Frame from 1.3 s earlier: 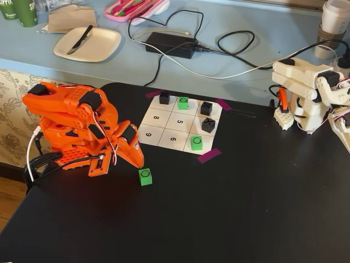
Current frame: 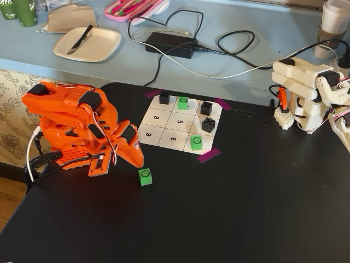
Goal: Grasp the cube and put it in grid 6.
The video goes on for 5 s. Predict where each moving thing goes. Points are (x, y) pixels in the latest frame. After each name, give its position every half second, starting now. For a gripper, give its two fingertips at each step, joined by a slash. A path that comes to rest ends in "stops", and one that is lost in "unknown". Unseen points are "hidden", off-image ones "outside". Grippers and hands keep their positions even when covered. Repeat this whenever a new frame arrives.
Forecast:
orange gripper: (140, 168)/(143, 165) (140, 168)/(143, 165) (142, 165)/(144, 163) (139, 152)/(142, 150) (140, 155)/(146, 152) (139, 158)/(150, 151) (137, 172)/(149, 162) (140, 178)/(155, 168) (141, 180)/(154, 171) (139, 179)/(149, 173) (143, 173)/(152, 166)

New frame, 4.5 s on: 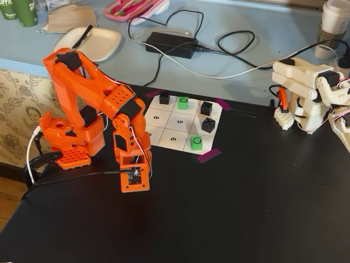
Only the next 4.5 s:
green cube with circle mark: hidden hidden (160, 128) (174, 127) (174, 129) (176, 131) stops
orange gripper: (139, 179)/(149, 173) (143, 173)/(152, 166) (156, 132)/(165, 125) (179, 128)/(168, 125) (179, 128)/(167, 127) (179, 130)/(165, 129) (156, 153)/(153, 151) (142, 171)/(145, 168) stops

